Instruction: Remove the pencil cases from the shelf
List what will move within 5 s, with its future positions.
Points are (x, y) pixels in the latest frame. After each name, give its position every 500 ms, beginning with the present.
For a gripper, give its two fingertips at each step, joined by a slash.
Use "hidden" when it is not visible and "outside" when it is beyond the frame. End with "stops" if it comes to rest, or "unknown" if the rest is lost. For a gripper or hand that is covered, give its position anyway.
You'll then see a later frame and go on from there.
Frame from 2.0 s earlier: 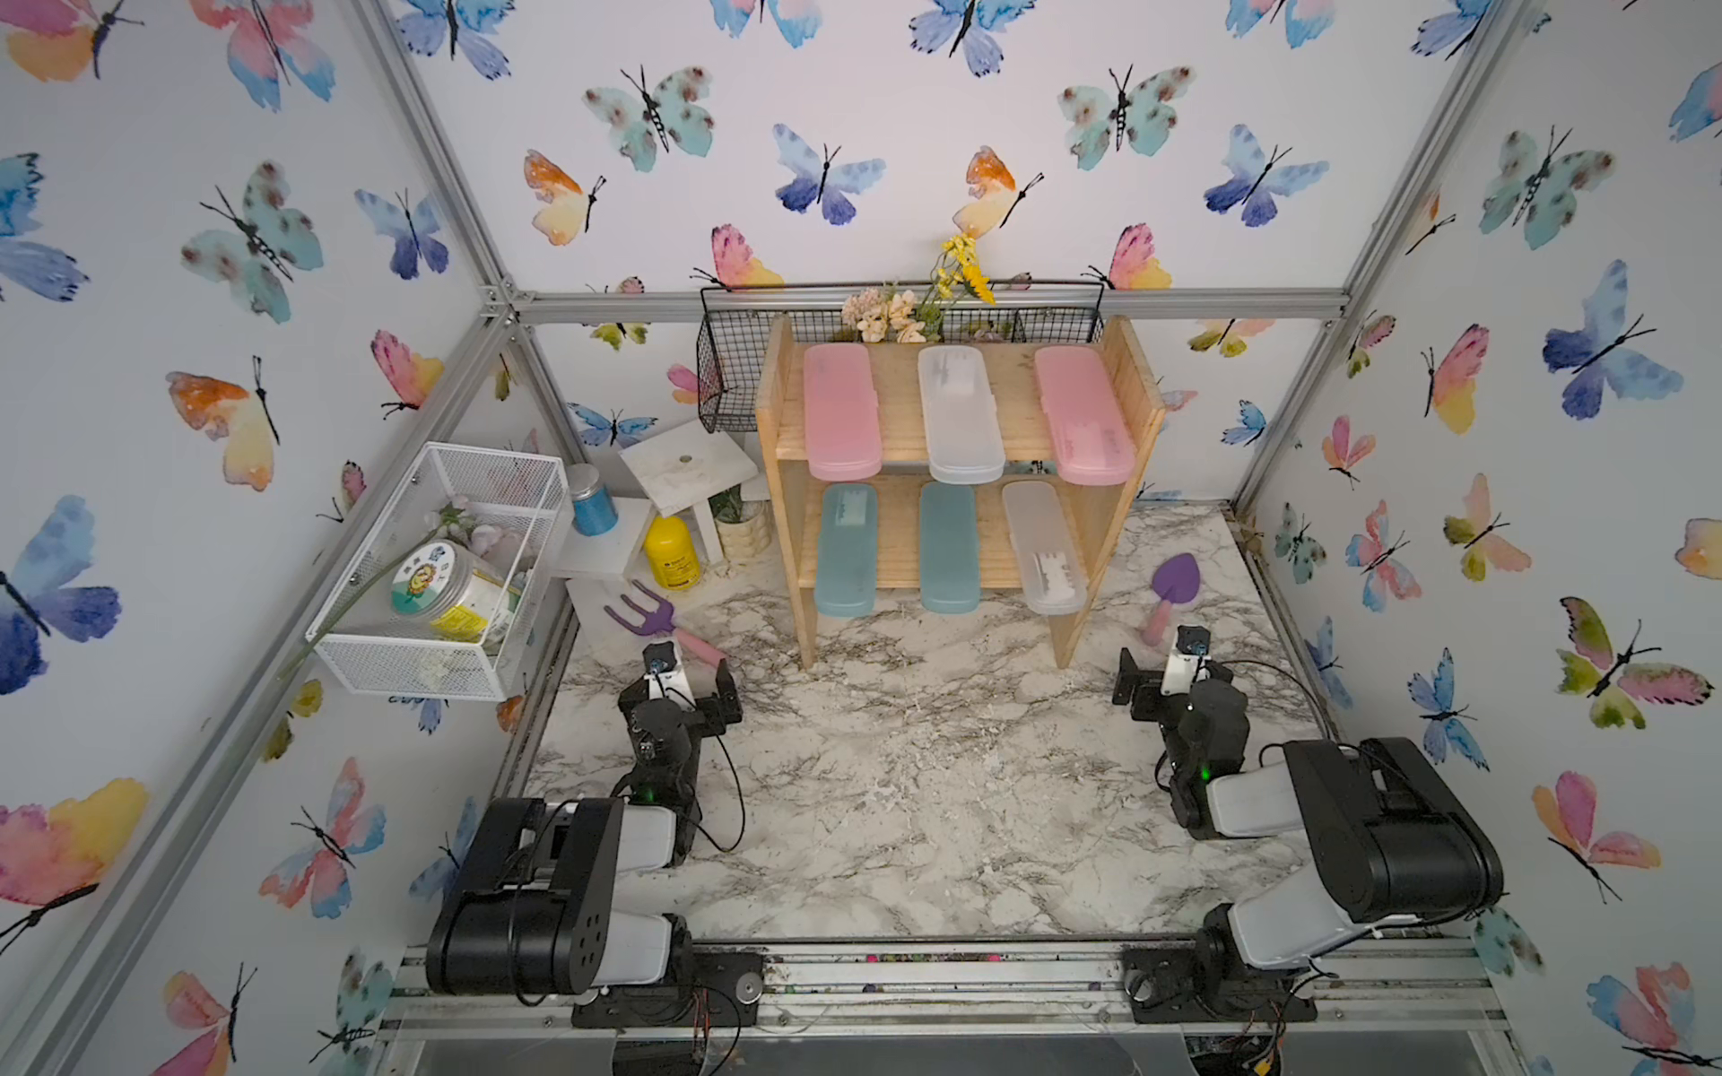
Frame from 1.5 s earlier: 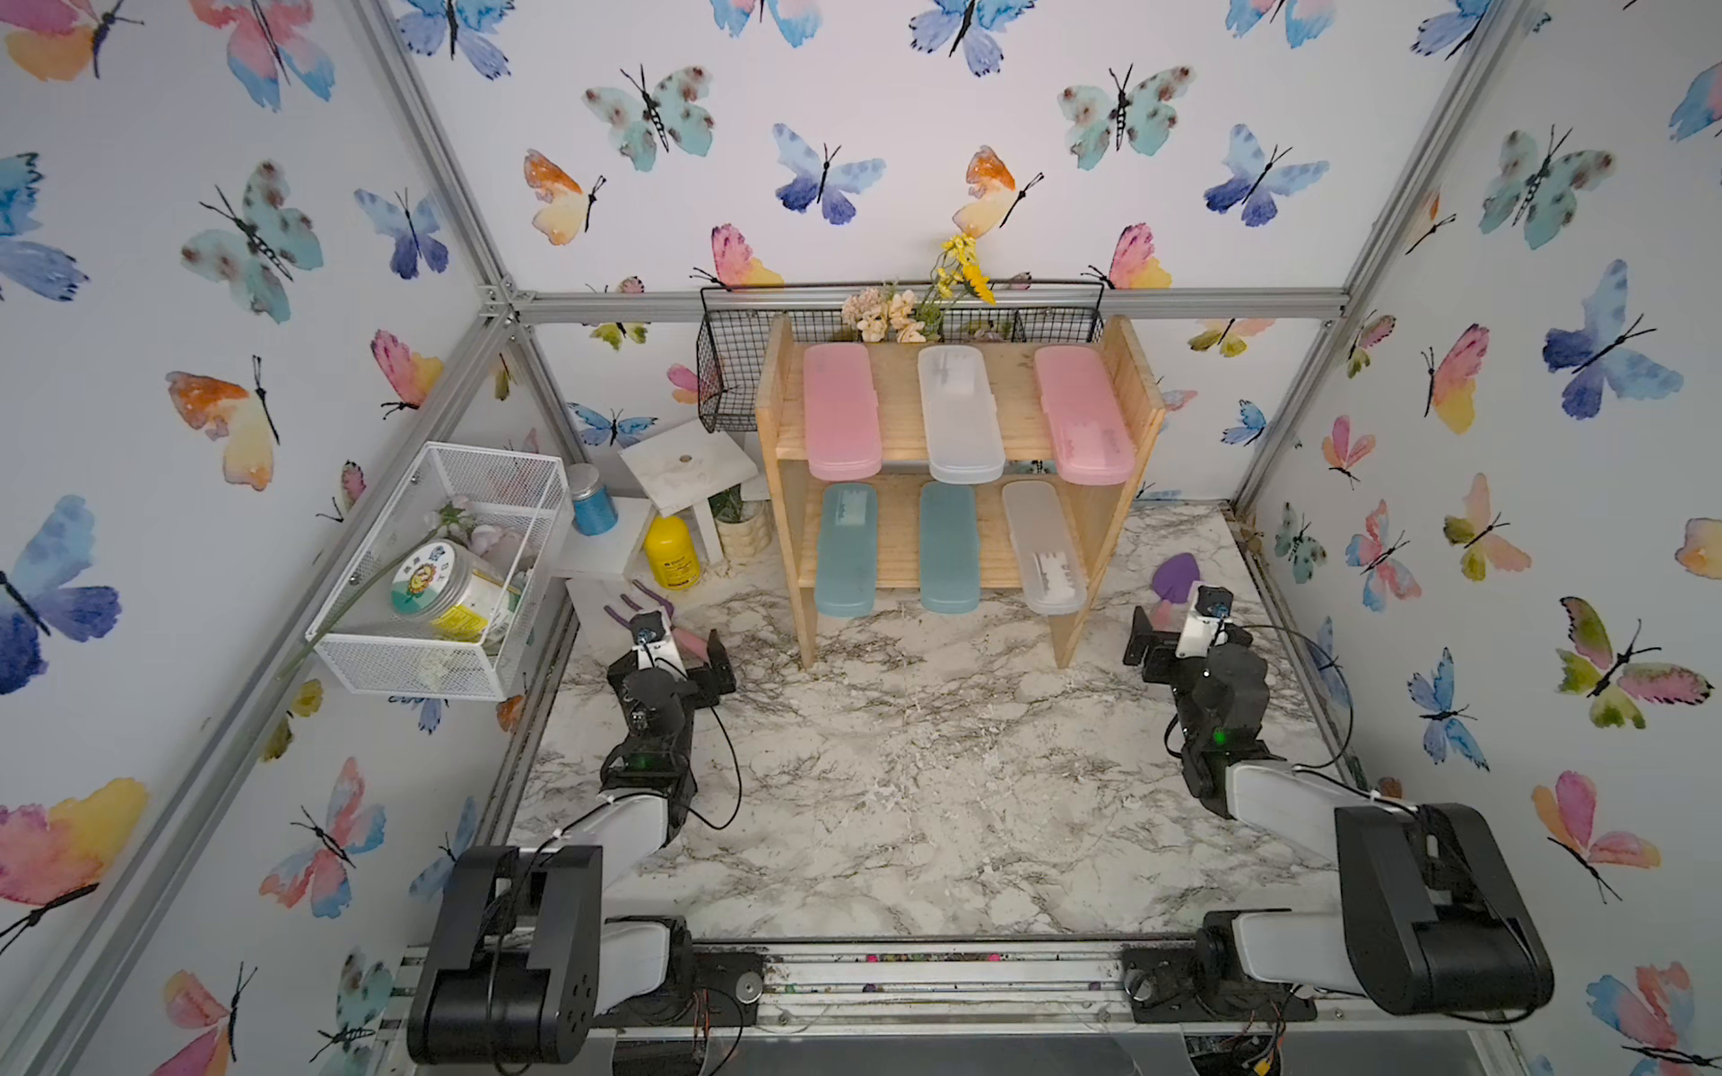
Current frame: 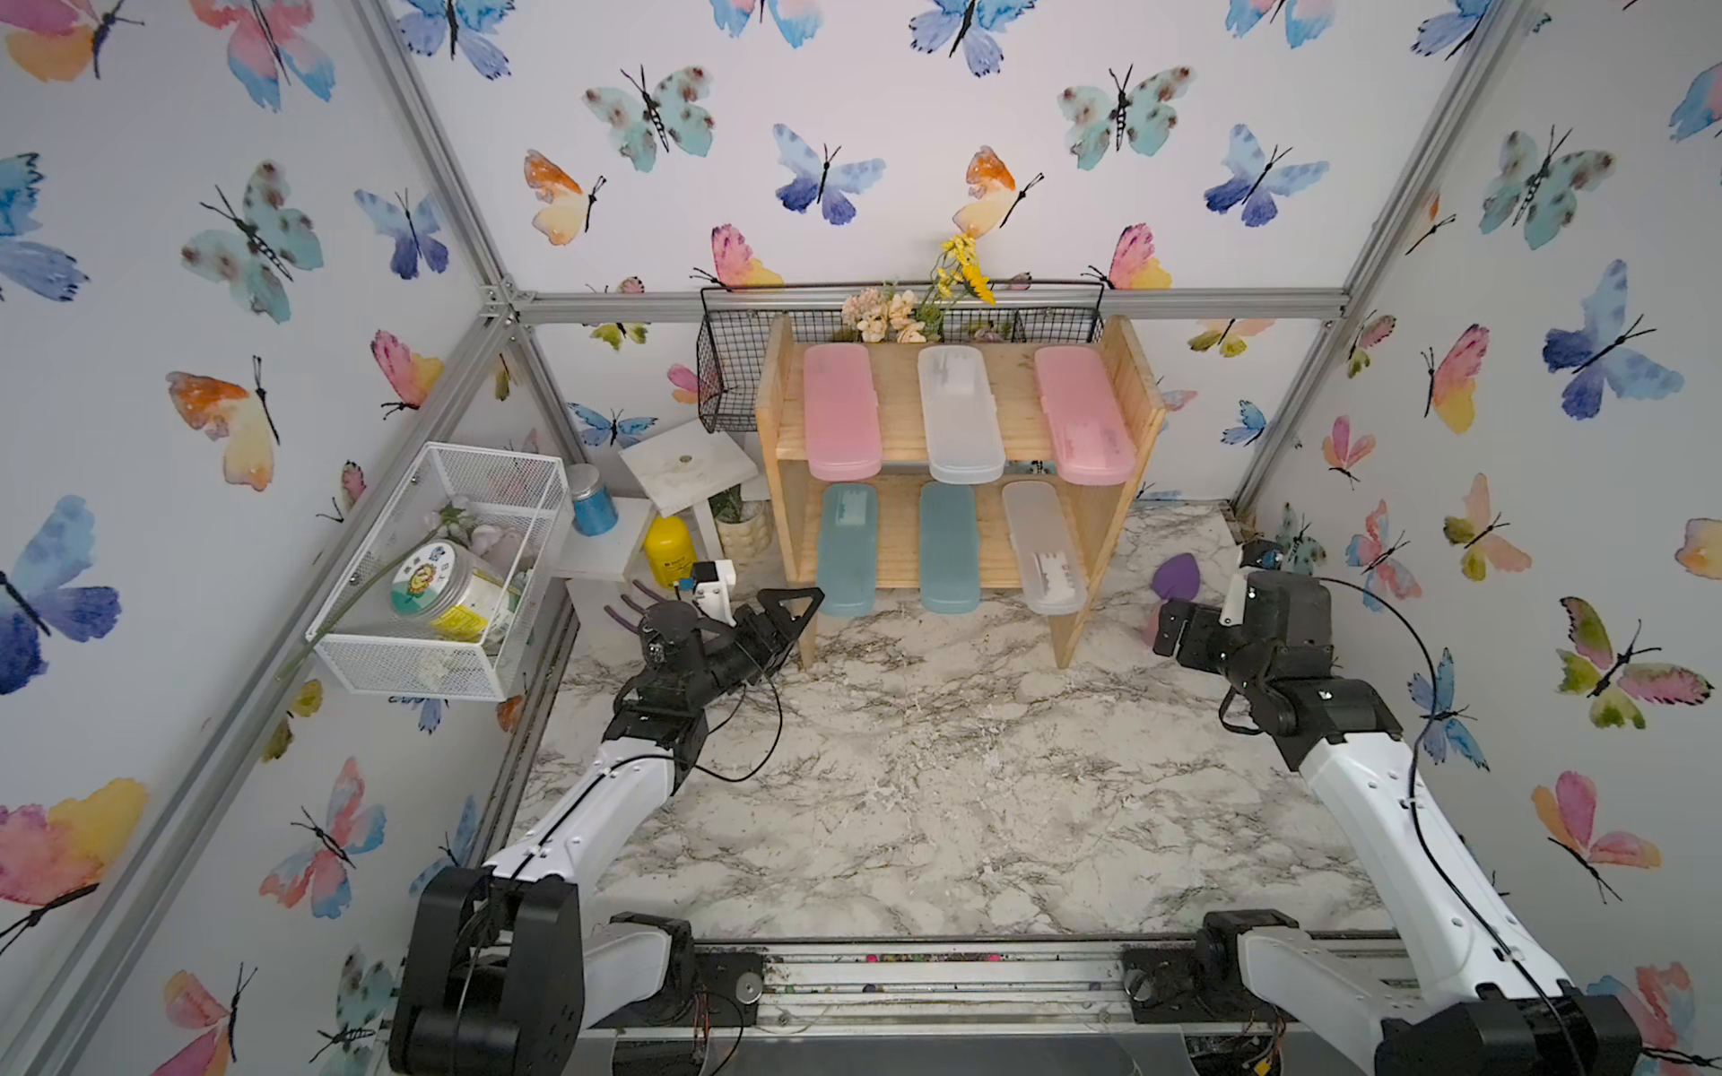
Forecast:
teal pencil case: (848, 546) (854, 543) (855, 557) (848, 621) (880, 713) (864, 775) stops
robot's left gripper: (804, 621)/(822, 594) (835, 603)/(843, 589) (841, 605)/(845, 598) (824, 689)/(832, 688) (826, 711)/(836, 716) (830, 704)/(832, 705) (806, 689)/(860, 701) (797, 709)/(860, 702) (810, 770)/(877, 746) (813, 785)/(879, 762) (834, 780)/(878, 767)
robot's right gripper: (1163, 611)/(1240, 628) (1160, 611)/(1236, 628) (1164, 612)/(1239, 629) (1134, 635)/(1195, 637) (1106, 667)/(1130, 668) (1099, 612)/(1144, 625) (1006, 605)/(1061, 589) (914, 761)/(974, 723) (961, 732)/(1032, 704) (982, 735)/(1052, 709) (977, 742)/(1046, 715)

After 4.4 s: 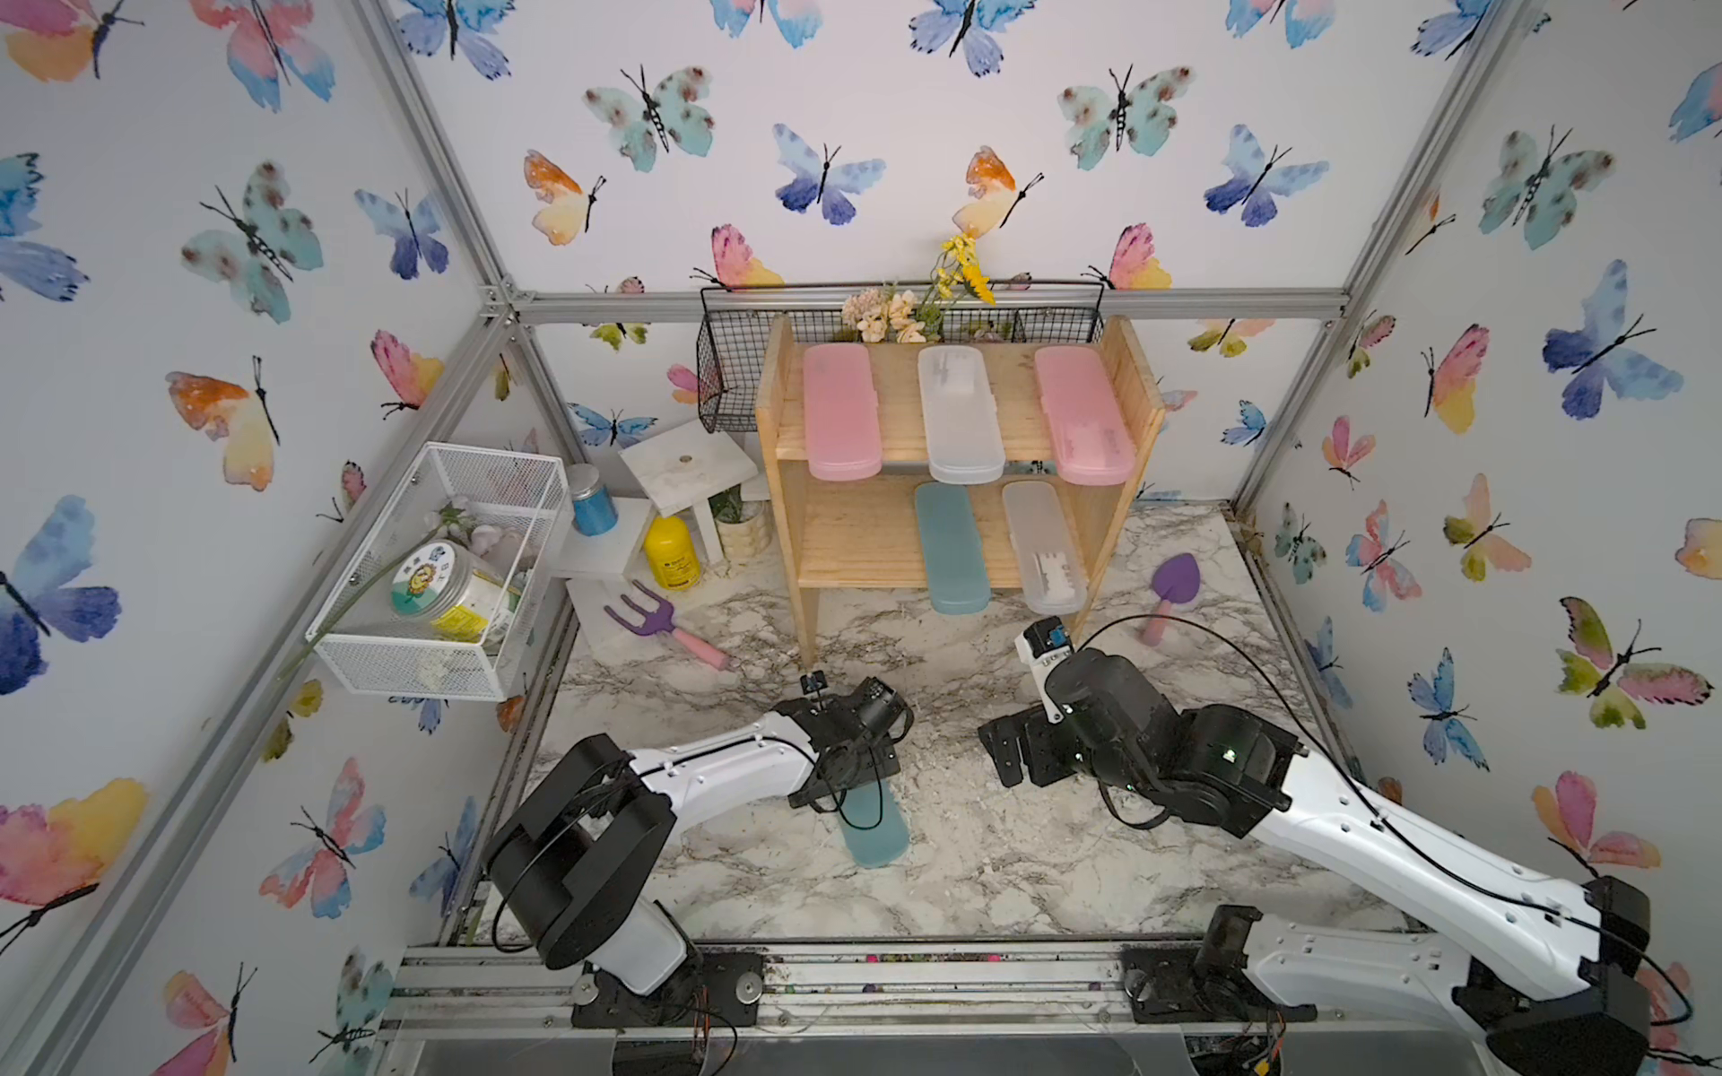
teal pencil case: (861, 788) (863, 786) (865, 788) (867, 791) (870, 794) (872, 794) (880, 782) (904, 764) (925, 755) stops
robot's left gripper: (814, 781)/(880, 758) (827, 783)/(883, 766) (858, 758)/(880, 752) (809, 784)/(878, 765) (836, 781)/(904, 767) (844, 786)/(913, 776) (843, 787)/(899, 781) (888, 707)/(924, 710) (929, 728)/(935, 757) stops
robot's right gripper: (980, 734)/(1051, 708) (979, 742)/(1048, 715) (975, 741)/(1043, 714) (973, 741)/(1041, 714) (971, 744)/(1038, 717) (966, 750)/(1032, 722) (974, 741)/(1040, 715) (993, 701)/(1024, 672) (961, 695)/(965, 660) (944, 709)/(938, 668) (929, 715)/(925, 677)

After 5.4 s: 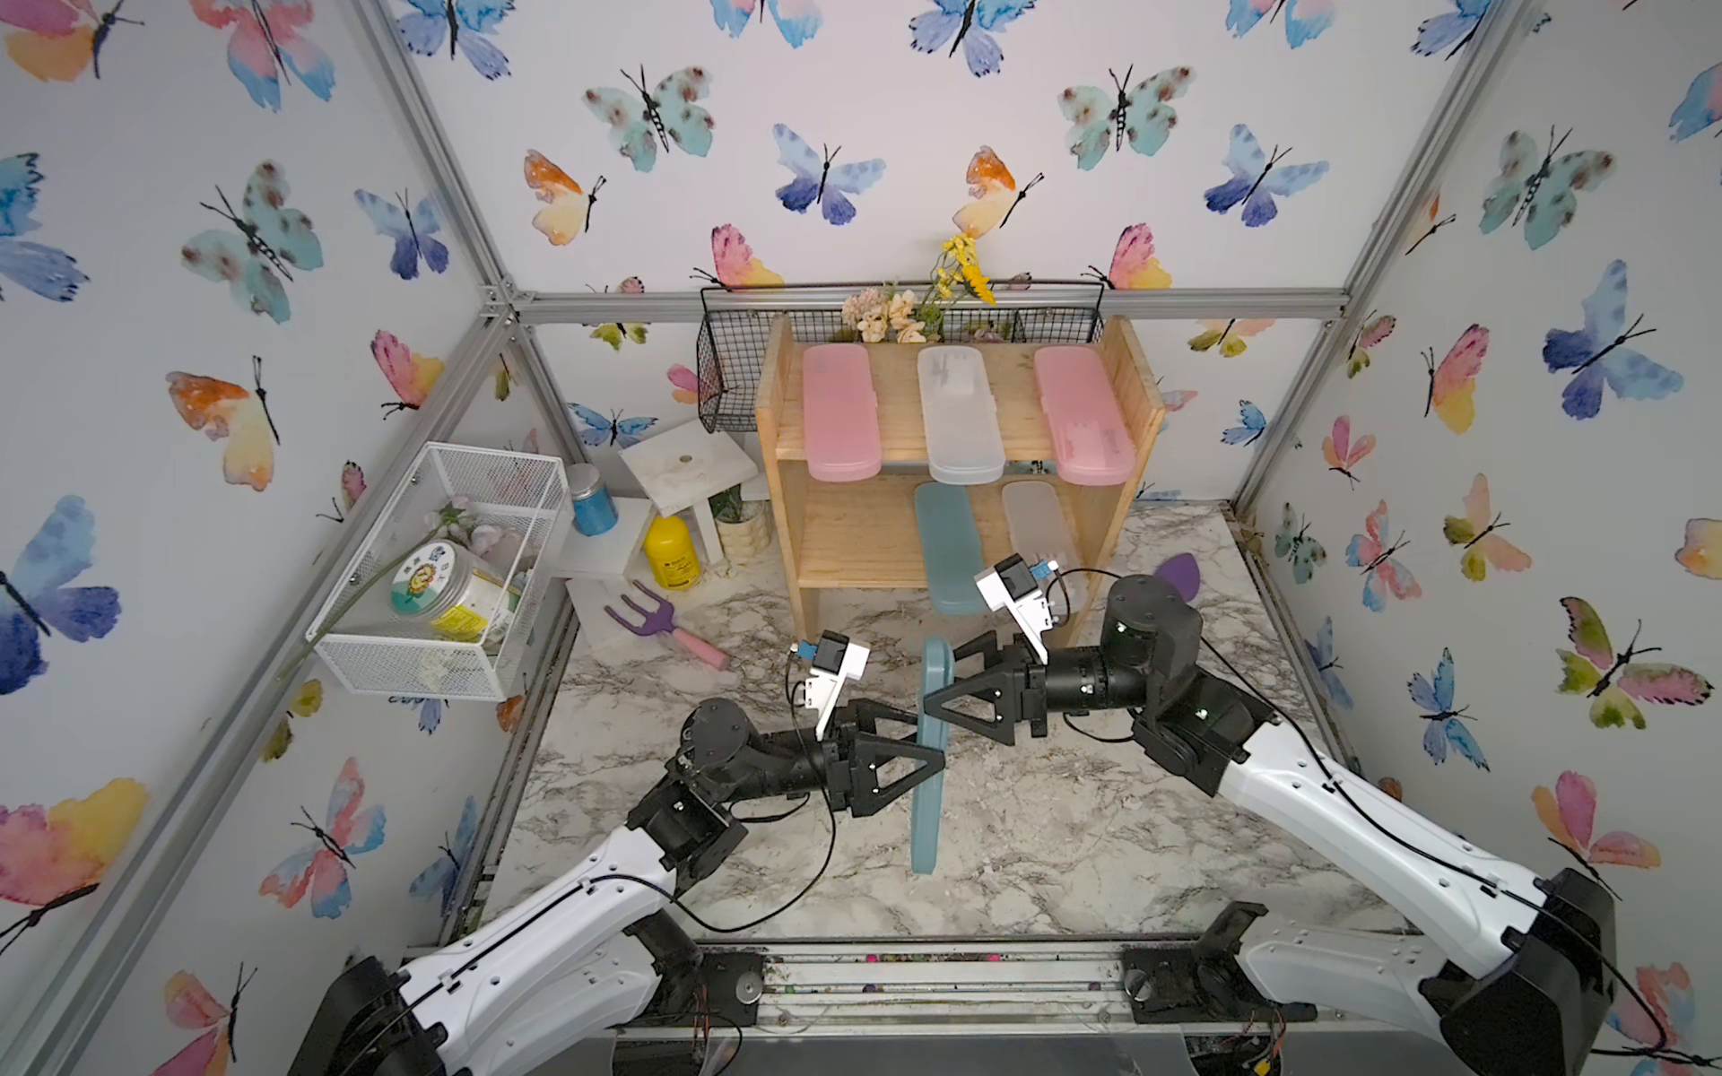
teal pencil case: (931, 756) (979, 756) (1088, 767) (1128, 769) (1146, 775) stops
robot's left gripper: (935, 726)/(942, 756) (884, 699)/(926, 715) (839, 719)/(896, 721) (838, 723)/(895, 728) (836, 727)/(894, 733) (833, 728)/(892, 732) (827, 731)/(887, 734) (824, 731)/(884, 733) (823, 724)/(885, 725) (841, 679)/(899, 680) (912, 633)/(943, 619)
robot's right gripper: (926, 709)/(924, 680) (951, 705)/(987, 687) (1057, 734)/(1111, 731) (1102, 728)/(1164, 724) (1114, 697)/(1162, 697) (1126, 761)/(1128, 761) (1126, 765)/(1128, 765) (1127, 770)/(1129, 770) (1099, 741)/(1142, 751) (1102, 691)/(1173, 706) (1111, 660)/(1183, 675)

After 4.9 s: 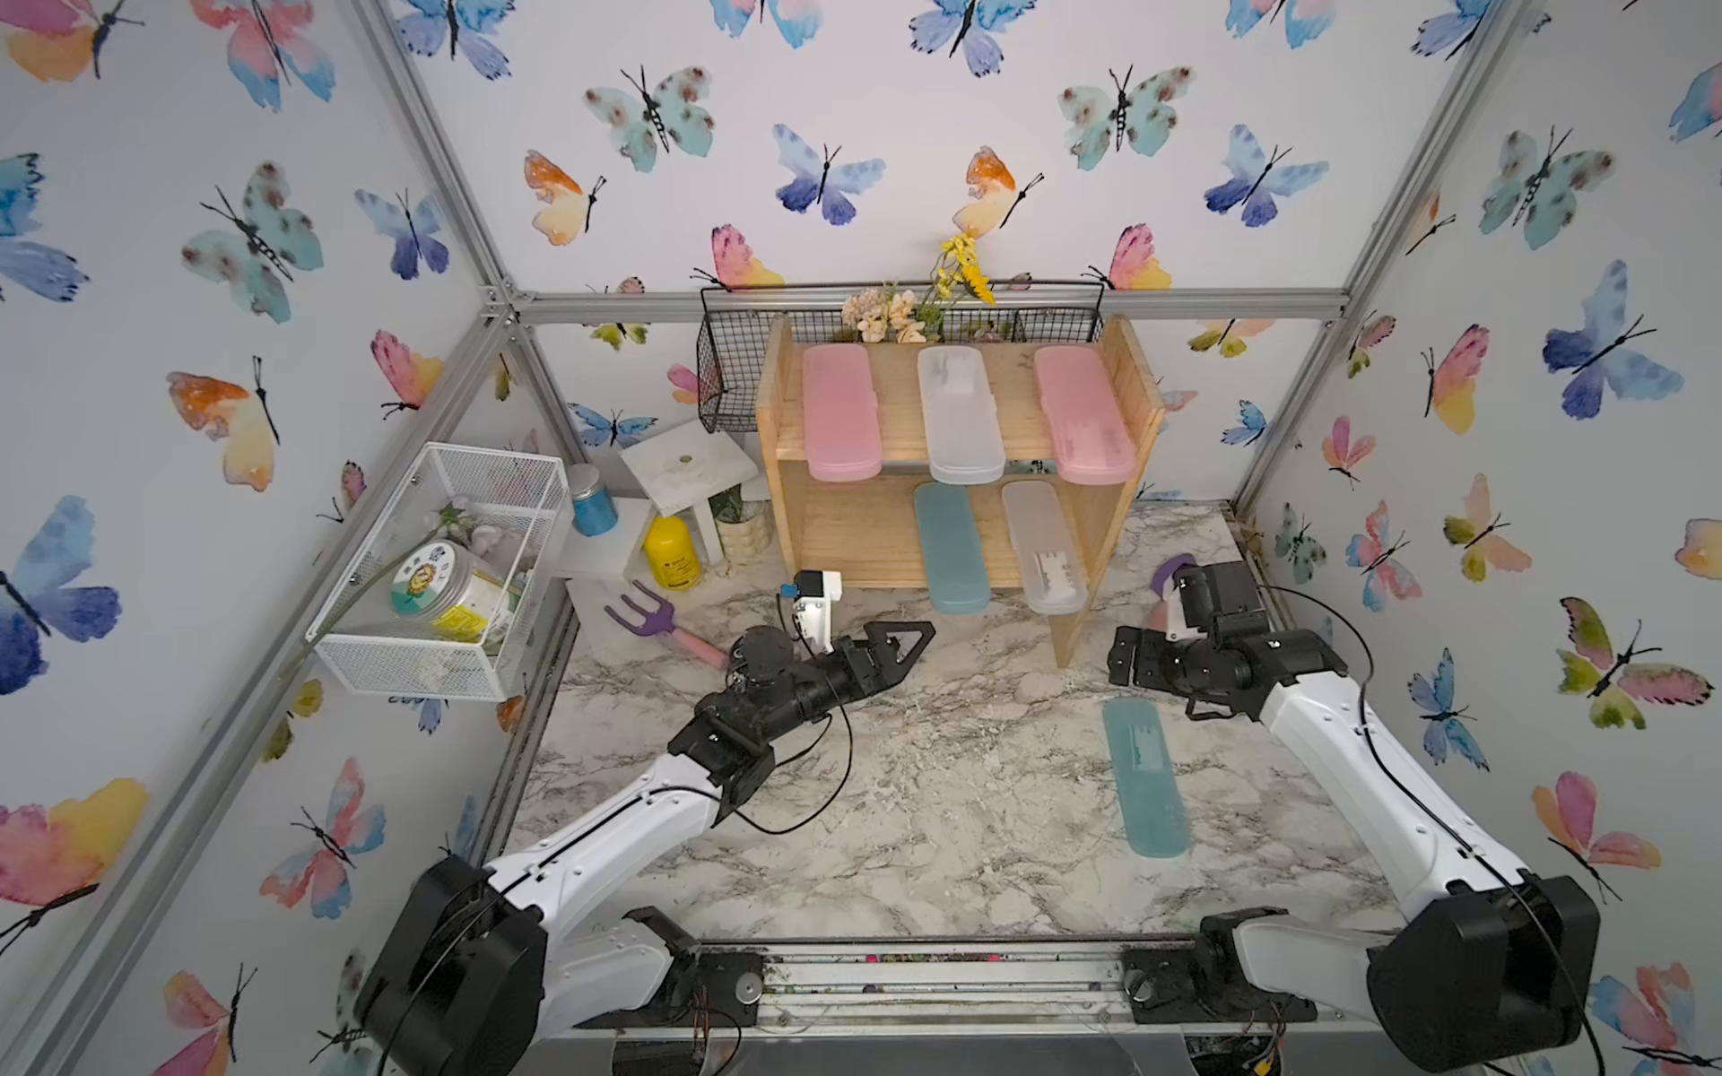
teal pencil case: (950, 546) (950, 546) (950, 546) (950, 539) (938, 572) (917, 632) (928, 653) (927, 648) (914, 649) stops
robot's left gripper: (898, 644)/(931, 630) (931, 621)/(959, 601) (937, 606)/(958, 585) (949, 600)/(955, 592) (933, 634)/(939, 630) (908, 711)/(922, 714) (913, 729)/(929, 735) (914, 731)/(930, 737) (903, 732)/(920, 737) stops
robot's right gripper: (1111, 659)/(1183, 674) (1112, 653)/(1185, 666) (1109, 655)/(1182, 666) (1108, 651)/(1181, 662) (1102, 630)/(1171, 637) (1056, 654)/(1075, 663) (996, 678)/(1018, 681) (929, 688)/(959, 687) (892, 686)/(930, 684) (893, 671)/(938, 667) (885, 672)/(919, 666)

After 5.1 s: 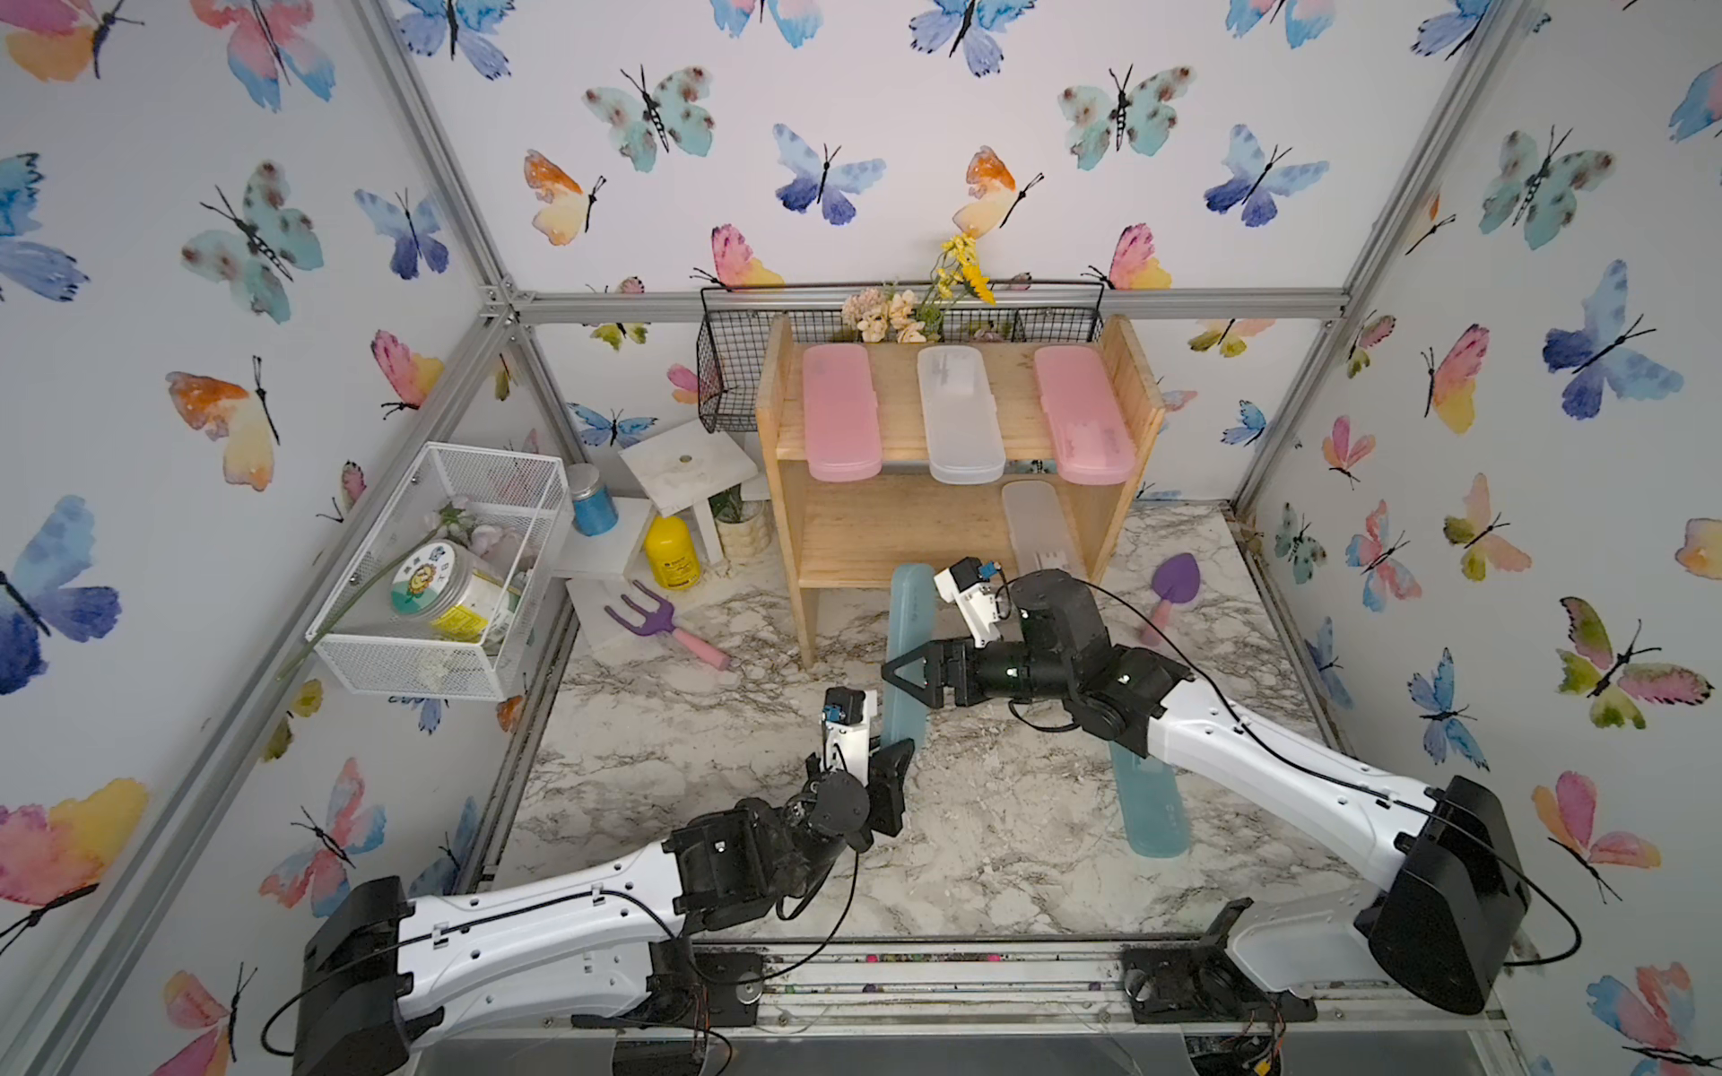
teal pencil case: (907, 659) (957, 703) (1042, 769) (1077, 790) stops
translucent white pencil case: (1044, 546) (1044, 546) (1044, 546) (1044, 546) (1044, 546) (1044, 546) (1044, 546) (1044, 546) (1045, 540) (1044, 536) (998, 584)
robot's left gripper: (895, 741)/(911, 746) (860, 729)/(933, 746) (833, 723)/(908, 732) (816, 723)/(891, 729) (824, 721)/(898, 727) (909, 654)/(959, 647) (1012, 632)/(1049, 619) (1013, 608)/(1033, 591) (1025, 590)/(1044, 571) (1045, 590)/(1050, 585) (999, 642)/(1006, 638)
robot's right gripper: (885, 672)/(919, 666) (915, 696)/(961, 688) (1034, 795)/(1090, 794) (1049, 795)/(1106, 795) (1039, 762)/(1108, 764) (1063, 671)/(1137, 673) (1068, 599)/(1144, 605) (1065, 599)/(1141, 603) (1065, 597)/(1142, 599) (1066, 597)/(1143, 599) (1042, 599)/(1110, 598)

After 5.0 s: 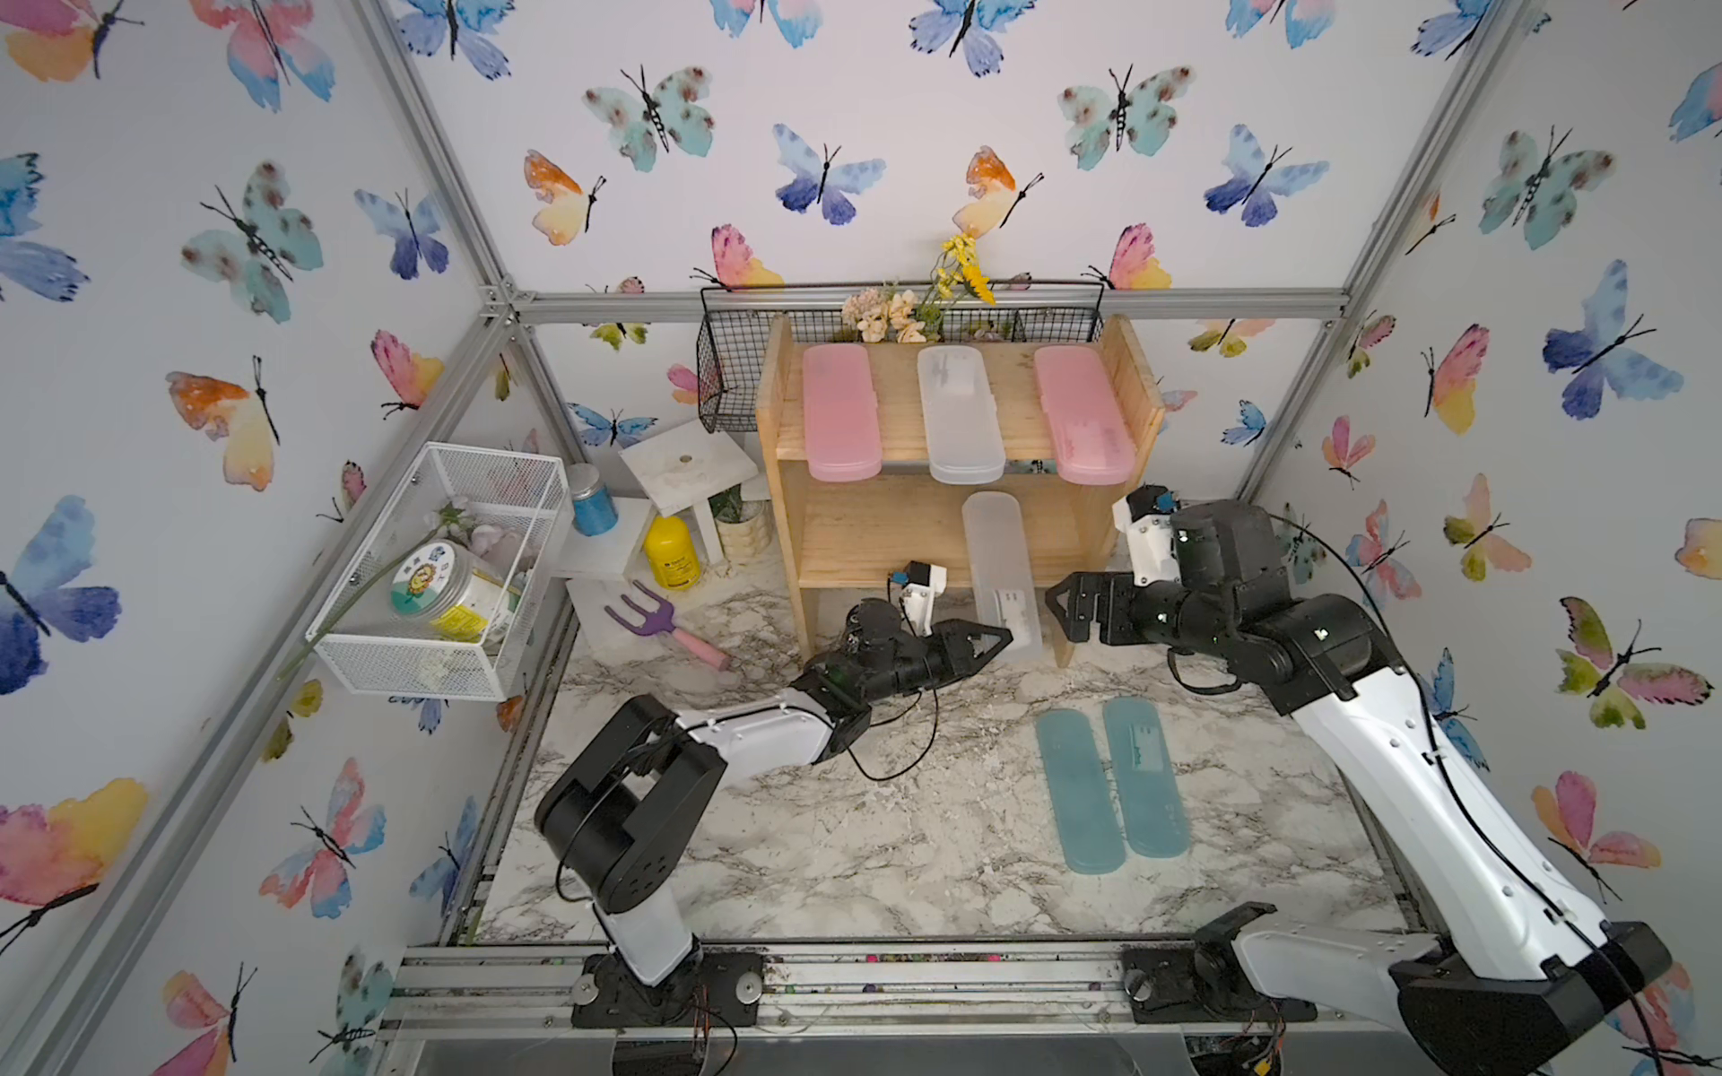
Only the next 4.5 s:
translucent white pencil case: (1004, 581) (973, 610) (962, 632) (956, 634) (958, 641) (980, 712) (1001, 783) stops
robot's left gripper: (1003, 637)/(1010, 633) (966, 686)/(976, 686) (960, 698)/(970, 698) (954, 703)/(965, 703) (947, 700)/(973, 701) (882, 697)/(942, 691) (835, 708)/(902, 698) (835, 713)/(902, 702) (833, 710)/(900, 698) (774, 546)/(813, 528)
robot's right gripper: (1047, 598)/(1116, 596) (955, 634)/(1013, 628) (943, 634)/(1004, 629) (924, 639)/(984, 633) (921, 642)/(972, 638) (962, 688)/(1015, 682) (978, 793)/(1032, 792) (974, 794)/(1033, 795) (969, 773)/(1037, 773) (991, 642)/(1062, 635)

